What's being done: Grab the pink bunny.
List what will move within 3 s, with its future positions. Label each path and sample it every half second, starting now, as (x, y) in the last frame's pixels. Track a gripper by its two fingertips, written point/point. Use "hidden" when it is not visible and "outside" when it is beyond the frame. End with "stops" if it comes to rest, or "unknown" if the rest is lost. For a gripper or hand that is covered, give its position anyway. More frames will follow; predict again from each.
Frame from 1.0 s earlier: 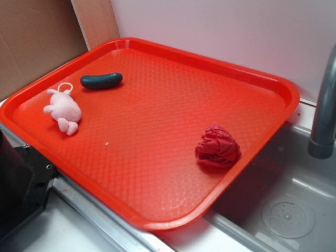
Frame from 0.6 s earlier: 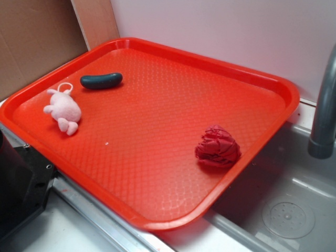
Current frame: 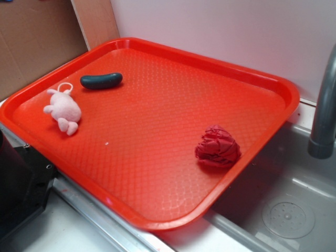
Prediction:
pink plush bunny: (64, 110) (64, 110) (64, 110) (62, 97) (60, 83) (56, 64) (42, 19)
robot's right gripper: (19, 10)/(61, 7) (20, 53)/(64, 41) (40, 96)/(79, 83) (53, 121)/(88, 109) (58, 116)/(83, 107) (67, 71)/(93, 70) (77, 17)/(99, 19)

